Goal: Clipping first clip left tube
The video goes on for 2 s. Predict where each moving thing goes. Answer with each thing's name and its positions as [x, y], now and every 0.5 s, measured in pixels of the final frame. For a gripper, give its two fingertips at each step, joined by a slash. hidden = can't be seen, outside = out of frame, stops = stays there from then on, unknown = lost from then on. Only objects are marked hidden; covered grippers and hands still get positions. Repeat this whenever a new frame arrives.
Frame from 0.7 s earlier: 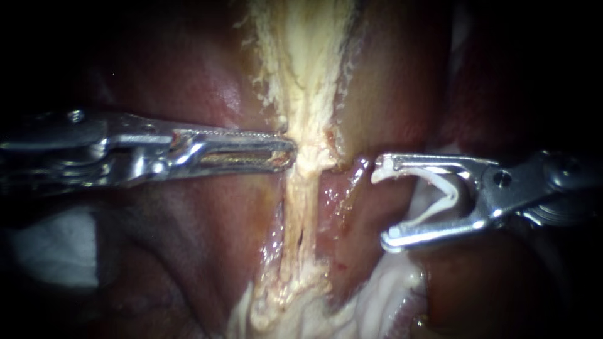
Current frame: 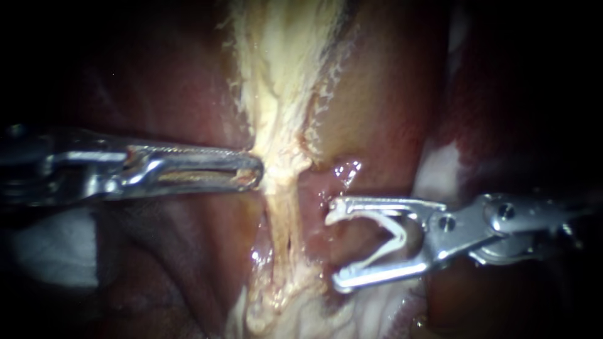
white surgical clip: [371, 241] [321, 260] [303, 263] [283, 271] [269, 279]
pale gallbladder with tubes: [283, 124] [273, 128] stops
left gripper: [263, 173]/[256, 161] [244, 178]/[237, 164] [242, 181]/[234, 168] stops
right gripper: [331, 205]/[336, 283] [285, 231]/[288, 299] [270, 234]/[271, 299] [251, 242]/[251, 306] [239, 250]/[238, 317]

